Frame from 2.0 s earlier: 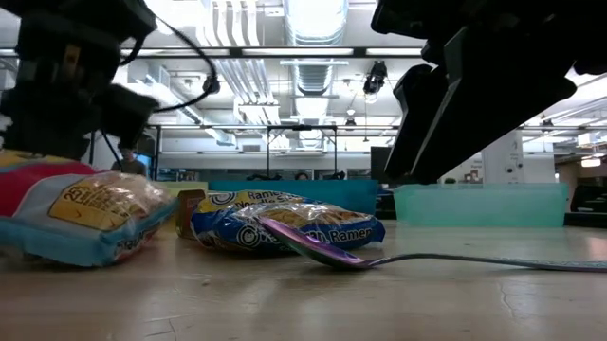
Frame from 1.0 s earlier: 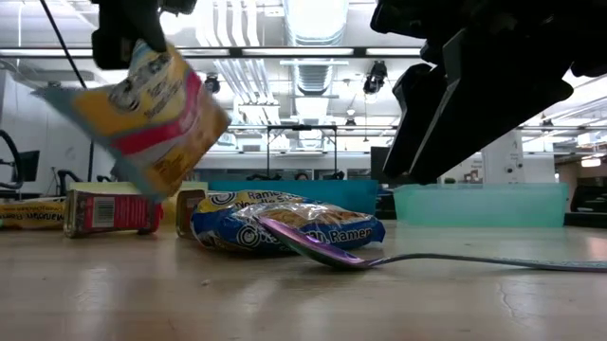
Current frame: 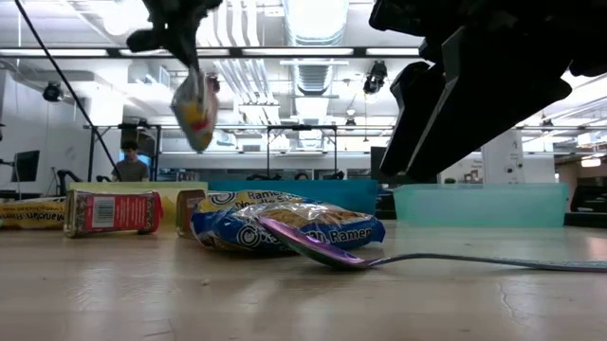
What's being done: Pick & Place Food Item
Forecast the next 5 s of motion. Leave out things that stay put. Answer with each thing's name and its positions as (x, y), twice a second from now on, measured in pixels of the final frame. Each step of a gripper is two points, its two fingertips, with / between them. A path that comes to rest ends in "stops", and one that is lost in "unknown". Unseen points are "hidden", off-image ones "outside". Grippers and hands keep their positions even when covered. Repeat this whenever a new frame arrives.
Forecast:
yellow and pink ramen packet: (195, 109) (174, 145) (152, 160) (145, 171) (145, 183) (146, 188) hidden hidden hidden hidden hidden
robot's left gripper: (196, 75)/(196, 75) (178, 123)/(178, 123) (150, 126)/(150, 126) (143, 150)/(143, 150) (168, 162)/(168, 162) (162, 165)/(169, 166) (154, 168)/(169, 170) (167, 160)/(181, 161) (169, 140)/(178, 140) (147, 152)/(158, 150) (237, 107)/(246, 94)
robot's right gripper: (411, 177)/(386, 174) (413, 179)/(384, 173) (401, 189)/(374, 177) (398, 212)/(374, 194) (383, 209)/(354, 198) (385, 210)/(355, 199) (385, 210)/(355, 199) (386, 210)/(356, 199) (388, 212)/(359, 201) (404, 220)/(374, 210) (416, 165)/(398, 178)

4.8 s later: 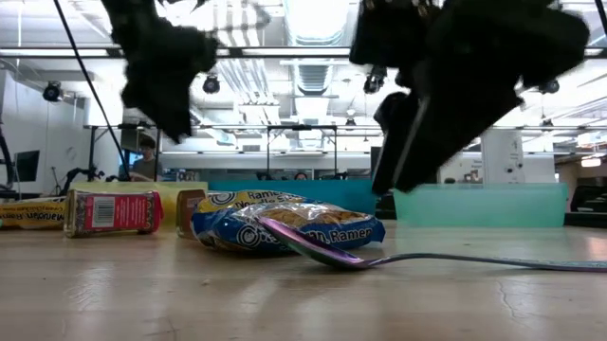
iridescent metal spoon: (427, 255) (427, 255) (427, 255) (427, 255) (427, 255) (428, 257) (429, 236) (432, 123) (446, 49) (448, 93) (450, 139)
robot's left gripper: (186, 140)/(197, 133) (250, 101)/(255, 88) (237, 117)/(237, 107) (229, 122)/(227, 114) (215, 138)/(213, 131) (215, 137)/(214, 130) (215, 137)/(214, 130) (241, 115)/(242, 103) (247, 94)/(245, 84) (241, 74)/(247, 69) (239, 76)/(246, 72)
robot's right gripper: (397, 187)/(376, 193) (407, 155)/(393, 168) (416, 279)/(393, 239) (466, 302)/(421, 261) (518, 302)/(441, 270) (450, 284)/(429, 271) (428, 262)/(428, 262) (423, 124)/(423, 124) (429, 51)/(429, 51) (437, 95)/(438, 95) (442, 142)/(442, 142)

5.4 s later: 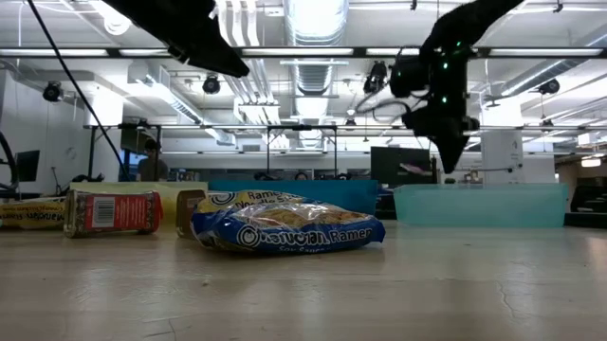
iridescent metal spoon: (453, 170) (461, 179) (468, 188) (473, 195) (474, 196) (473, 199) (471, 203) hidden hidden hidden hidden
robot's left gripper: (243, 74)/(249, 73) (247, 73)/(255, 73) (266, 75)/(274, 63) (260, 93)/(266, 81) (258, 97)/(265, 85) (257, 97)/(264, 86) (257, 98)/(263, 87) (257, 99)/(263, 88) (256, 100)/(263, 89) (249, 110)/(256, 99) (239, 122)/(245, 113)
robot's right gripper: (449, 174)/(449, 174) (461, 189)/(461, 189) (455, 192)/(455, 192) (465, 206)/(465, 207) (459, 205)/(459, 205) (456, 208)/(456, 208) (456, 216)/(459, 217) (449, 207)/(455, 208) (440, 171)/(446, 173) (427, 149)/(427, 149) (385, 125)/(384, 131)

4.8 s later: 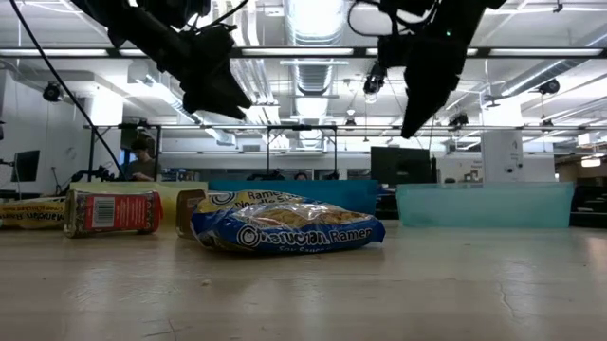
orange taco seasoning packet: hidden hidden hidden hidden hidden hidden hidden hidden (55, 162) (186, 76) (268, 108)
robot's left gripper: (243, 118)/(249, 108) (234, 127)/(237, 116) (209, 87)/(192, 67) (109, 133)/(84, 103) outside outside outside outside (10, 105)/(10, 105) (173, 32)/(173, 31) (262, 88)/(262, 88)
robot's right gripper: (404, 135)/(405, 138) (370, 133)/(370, 137) (367, 112)/(372, 117) (377, 97)/(379, 113) (375, 98)/(378, 113) (377, 97)/(376, 112) (388, 75)/(383, 94) (387, 70)/(382, 89) (387, 69)/(382, 89) (388, 71)/(383, 90) (390, 75)/(384, 93)

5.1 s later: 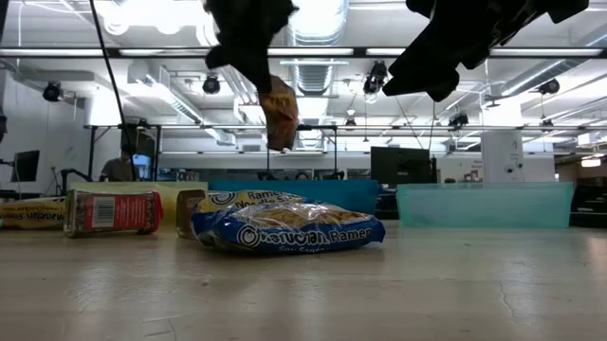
orange taco seasoning packet: (279, 113) (273, 152) (267, 162) (261, 171) (255, 179) (253, 180) stops
robot's left gripper: (268, 93)/(268, 93) (261, 135)/(261, 135) (258, 158)/(258, 158) (247, 173)/(247, 173) (246, 173)/(246, 173) (245, 174)/(245, 174) (242, 173)/(248, 174) (232, 157)/(241, 158) (177, 126)/(186, 123) (44, 54)/(34, 30) outside
robot's right gripper: (390, 76)/(384, 94) (387, 75)/(380, 91) (380, 68)/(373, 82) (379, 69)/(373, 83) (380, 69)/(373, 84) (382, 74)/(375, 87) (383, 74)/(376, 87) (384, 76)/(377, 89) (392, 87)/(384, 99) (394, 90)/(387, 103) (404, 110)/(396, 120)

